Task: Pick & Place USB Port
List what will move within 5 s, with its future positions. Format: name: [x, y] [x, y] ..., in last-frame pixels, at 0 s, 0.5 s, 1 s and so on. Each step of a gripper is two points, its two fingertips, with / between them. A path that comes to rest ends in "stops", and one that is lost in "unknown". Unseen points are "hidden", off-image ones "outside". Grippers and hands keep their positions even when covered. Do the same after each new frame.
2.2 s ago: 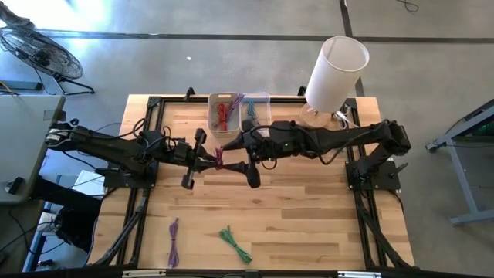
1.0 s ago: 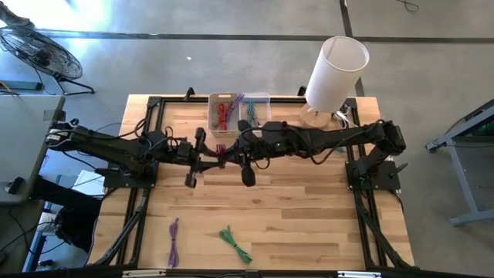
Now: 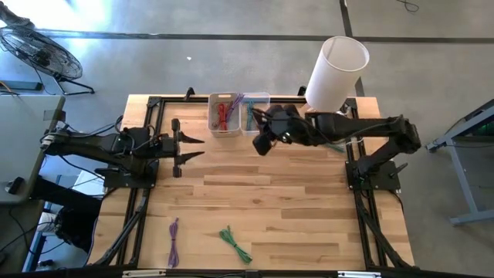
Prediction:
robot's left gripper: [204, 143]/[205, 152] [204, 142]/[204, 151] [204, 147]/[204, 156] [203, 149]/[203, 157] [203, 149]/[203, 158] [202, 155]/[200, 164] [202, 155]/[200, 164] stops
robot's right gripper: [257, 124]/[258, 123] [254, 107]/[255, 106] [255, 108]/[256, 108] [253, 107]/[259, 104] [229, 122]/[234, 116] [267, 170]/[268, 160] [305, 149]/[310, 140] [328, 157]/[334, 149] [324, 155]/[331, 146] [319, 152]/[326, 142] [319, 148]/[326, 138]

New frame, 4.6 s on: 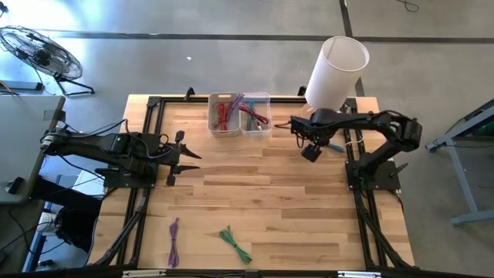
teal cable bundle: [326, 144] [326, 144] [326, 144] [326, 144] [326, 144] [326, 144] [324, 148] [322, 156] [306, 162] [262, 144] [257, 121]
robot's right gripper: [319, 150]/[326, 140] [319, 148]/[326, 138] [320, 149]/[326, 139] [317, 148]/[323, 139] [319, 146]/[325, 136] [318, 147]/[325, 138] [317, 150]/[321, 144] [319, 150]/[319, 150] [304, 160]/[305, 160] [261, 138]/[262, 138] [257, 113]/[258, 113]

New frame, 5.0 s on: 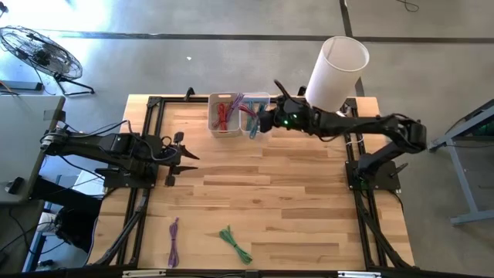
robot's left gripper: [199, 160]/[198, 168] [199, 160]/[197, 168] [197, 162]/[195, 170] [197, 163]/[195, 170] [197, 163]/[195, 171] [195, 167]/[192, 175] [193, 170]/[190, 178] [190, 174]/[187, 181] [188, 177]/[184, 184] stops
robot's right gripper: [257, 113]/[258, 113] [252, 110]/[253, 109] [258, 101]/[259, 100] [260, 107]/[260, 107] [252, 110]/[259, 107] [231, 149]/[232, 141] [259, 201]/[258, 190] [250, 227]/[251, 215] [241, 248]/[243, 236] [243, 261]/[245, 249] [246, 259]/[247, 250]

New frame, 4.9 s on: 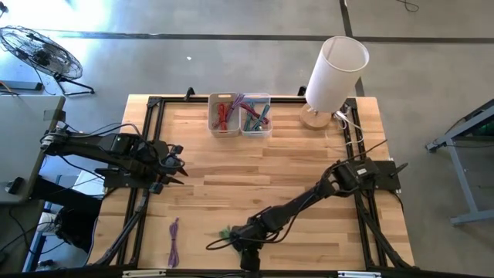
green cable bundle: [235, 245] [236, 244] [236, 245] [234, 243] [237, 210] [225, 197] [218, 185] [219, 173] [217, 169] [214, 171] [211, 173]
robot's left gripper: [187, 177]/[183, 184] [186, 176]/[183, 184] [186, 176]/[182, 184] [186, 177]/[182, 184] [194, 183]/[189, 190] [199, 166]/[194, 175] [216, 164]/[212, 173] [219, 165]/[215, 175] [220, 164]/[215, 174] [221, 159]/[215, 176] [220, 159]/[213, 176]
robot's right gripper: [245, 259]/[247, 249] [245, 261]/[247, 252] [246, 263]/[248, 256] [249, 254]/[249, 253] [250, 218]/[251, 217] [242, 195]/[242, 194] [242, 184]/[242, 183] [239, 169]/[239, 168] [235, 167]/[235, 166] [231, 170]/[231, 169] [225, 170]/[225, 169]

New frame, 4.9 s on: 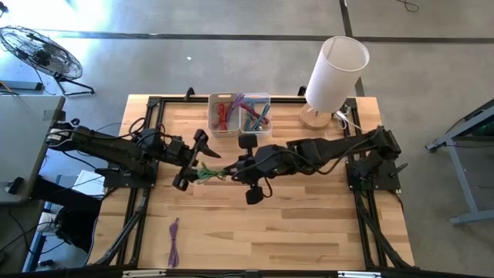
green cable bundle: [211, 174] [210, 168] [209, 163] [207, 158] [201, 141] [198, 120] [207, 117] [216, 113] stops
robot's left gripper: [221, 158]/[214, 175] [219, 162]/[212, 179] [221, 155]/[216, 171] [218, 163]/[218, 164] [214, 138]/[214, 139] [204, 117]/[205, 117] [217, 113]/[218, 114] [222, 111]/[223, 111] [218, 112]/[222, 114] [235, 100]/[236, 104] [222, 150]/[213, 155]
robot's right gripper: [226, 172]/[225, 170] [225, 162]/[224, 161] [224, 162]/[224, 161] [225, 162]/[225, 160] [232, 155]/[234, 141] [242, 153]/[245, 140] [245, 164]/[248, 150] [250, 167]/[253, 154] [253, 167]/[256, 154] [255, 170]/[258, 157] [260, 163]/[263, 150]

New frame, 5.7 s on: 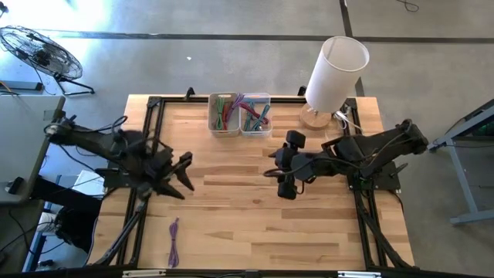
robot's left gripper: [192, 192]/[183, 200] [186, 212]/[182, 221] [176, 230]/[174, 238] [161, 234]/[157, 242] [171, 231]/[163, 236] [177, 226]/[169, 232] [170, 238]/[161, 242] [172, 240]/[164, 245] [174, 241]/[165, 244] [175, 240]/[167, 243] [175, 238]/[168, 240]
robot's right gripper: [266, 171]/[268, 157] [268, 178]/[270, 164] [268, 176]/[270, 162] [271, 176]/[273, 162] [270, 176]/[273, 162] [258, 179]/[262, 166] [255, 188]/[258, 174] [255, 196]/[257, 182] [255, 197]/[257, 182] [255, 198]/[256, 183] [251, 203]/[253, 189]

